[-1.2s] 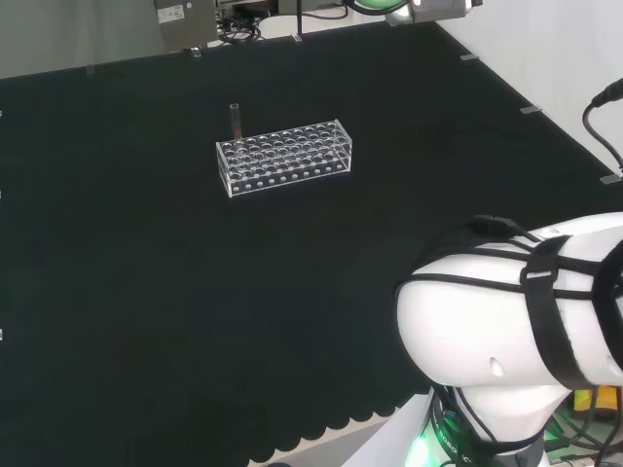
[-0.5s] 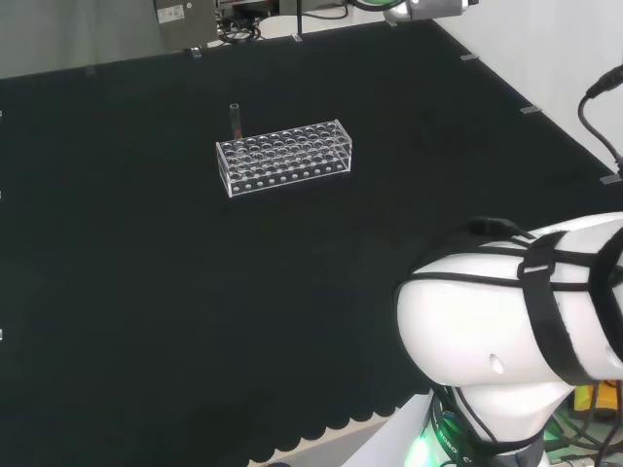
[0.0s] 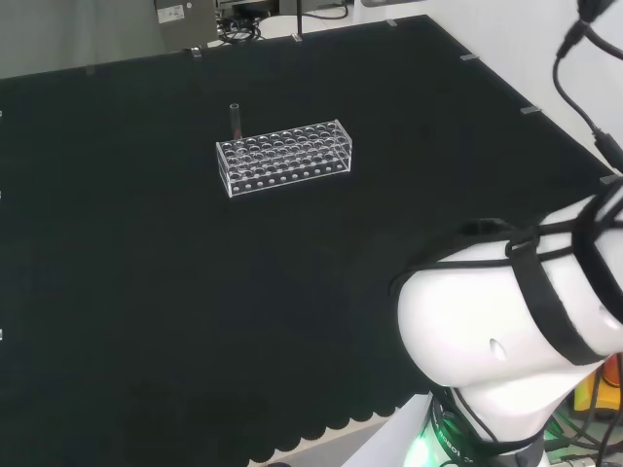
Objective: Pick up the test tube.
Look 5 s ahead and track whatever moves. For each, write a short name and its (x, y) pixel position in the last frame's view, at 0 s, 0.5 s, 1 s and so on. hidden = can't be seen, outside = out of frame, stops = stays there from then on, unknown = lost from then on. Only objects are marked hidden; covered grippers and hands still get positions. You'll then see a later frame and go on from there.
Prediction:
robot's hand: outside outside (247, 4) (235, 40) (230, 65) (238, 94) (247, 104) (260, 110) (260, 124) (249, 128) (240, 124)

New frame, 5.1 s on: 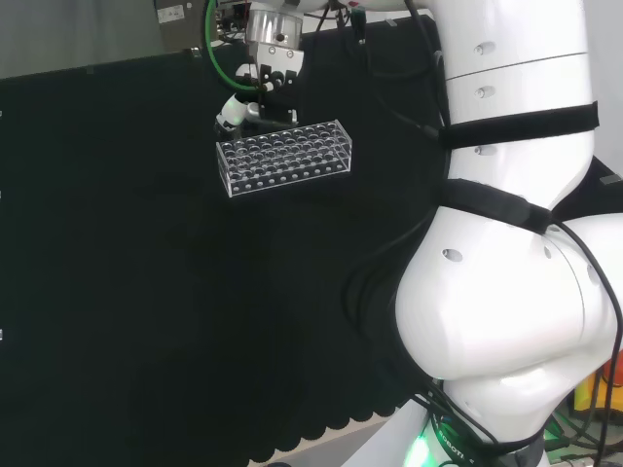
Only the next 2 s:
robot's hand: (237, 124) (231, 130) (225, 130) (231, 122) (232, 102)

